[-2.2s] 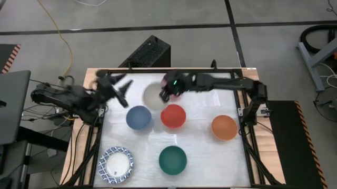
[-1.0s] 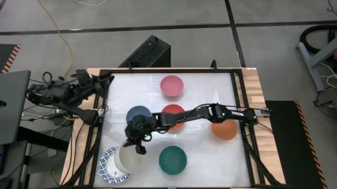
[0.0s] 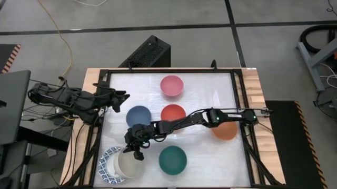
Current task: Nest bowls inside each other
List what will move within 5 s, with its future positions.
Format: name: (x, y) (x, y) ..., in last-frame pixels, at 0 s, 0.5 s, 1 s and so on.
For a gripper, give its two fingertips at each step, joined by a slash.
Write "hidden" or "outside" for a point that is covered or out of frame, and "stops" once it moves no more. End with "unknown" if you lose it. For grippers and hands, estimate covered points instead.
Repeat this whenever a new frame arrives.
cream bowl: (128, 164) (129, 166) (125, 166) (120, 166) stops
blue bowl: (139, 118) (139, 118) (139, 118) (139, 118) (139, 118) (139, 118) (139, 118) (139, 117) (140, 119) (133, 137) (127, 155)
robot's left gripper: (126, 91)/(130, 94) (130, 97)/(134, 100) (131, 100)/(134, 103) (127, 102)/(129, 104) (127, 101)/(129, 103) (121, 92)/(123, 94) (106, 80)/(110, 81) (105, 84)/(109, 85) stops
robot's right gripper: (123, 153)/(123, 153) (122, 156)/(121, 154) (120, 150)/(119, 143) (133, 155)/(129, 150) (133, 146)/(131, 142) (144, 131)/(143, 126) (140, 133)/(139, 125) (142, 132)/(141, 125) (140, 129)/(140, 129) (131, 145)/(131, 145) (130, 165)/(130, 165)

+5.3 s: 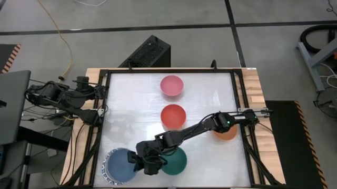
robot's right gripper: (135, 172)/(134, 172) (136, 171)/(136, 171) (134, 172)/(133, 172) (133, 169)/(132, 168) (133, 170)/(130, 169) (133, 171)/(126, 167) (128, 170)/(127, 169) (131, 172)/(130, 171) (127, 142)/(127, 141) (164, 92)/(164, 90) (162, 96)/(163, 90)

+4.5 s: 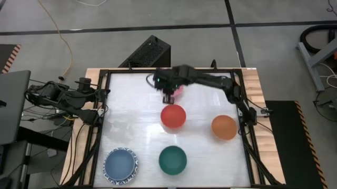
pink bowl: (172, 86) (172, 86) (169, 85) (161, 83) (145, 98) (124, 123) (119, 143) (120, 148) (122, 153) (121, 158) (118, 162)
robot's right gripper: (164, 92)/(164, 90) (162, 96)/(163, 90) (164, 95)/(165, 89) (164, 92)/(164, 91) (147, 106)/(147, 105) (133, 134)/(132, 133) (133, 160)/(133, 160) (133, 166)/(133, 166) (134, 162)/(134, 162) (134, 162)/(132, 161) (137, 165)/(131, 162)

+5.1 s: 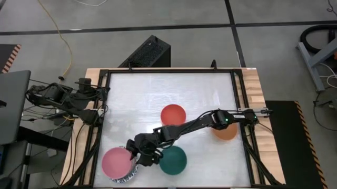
orange bowl: (224, 128) (224, 128) (224, 128) (224, 128) (224, 128) (224, 128) (224, 128) (209, 115) (189, 99) (159, 92) (141, 116)
robot's left gripper: (107, 87)/(111, 88) (108, 89)/(112, 89) (110, 91)/(114, 92) (110, 92)/(114, 94) (111, 93)/(115, 95) (110, 92)/(114, 94) stops
robot's right gripper: (136, 164)/(130, 161) (137, 131)/(133, 124) (169, 117)/(169, 110) (173, 127)/(173, 120) (215, 126)/(220, 121) (214, 134)/(219, 129) (212, 136)/(217, 131) (213, 133)/(214, 133) (191, 115)/(192, 114) (162, 106)/(162, 106) (149, 128)/(149, 127)

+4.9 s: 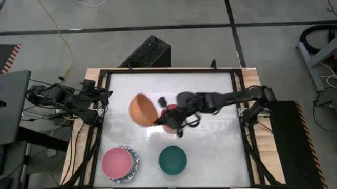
orange bowl: (144, 110) (128, 139) (123, 157) (122, 159) (123, 158) (122, 158) (119, 158) (119, 160) (118, 158) (117, 165) (117, 165)
robot's right gripper: (153, 124)/(153, 124) (139, 147)/(139, 147) (135, 163)/(135, 163) (134, 159)/(133, 159) (132, 158)/(132, 158) (132, 157)/(132, 157) (131, 157)/(129, 157) (132, 162)/(130, 162) (132, 162)/(130, 162) (132, 168)/(129, 167) (130, 162)/(124, 160)

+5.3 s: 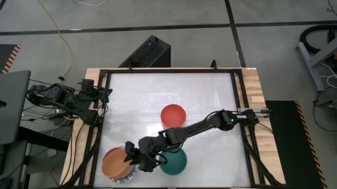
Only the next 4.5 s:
robot's left gripper: (109, 88)/(113, 90) (109, 89)/(113, 90) (109, 89)/(113, 90) (109, 89)/(113, 90) (109, 88)/(113, 89) (109, 88)/(113, 89) (109, 88)/(113, 89) (124, 100)/(127, 102) (122, 126)/(122, 126) (102, 149)/(102, 149)
robot's right gripper: (130, 163)/(124, 160) (128, 171)/(124, 169) (128, 167)/(125, 165) (125, 170)/(121, 167) (126, 165)/(123, 163) (125, 165)/(122, 162) (128, 166)/(125, 163) (123, 146)/(120, 143) (163, 91)/(163, 85) (179, 90)/(179, 85)

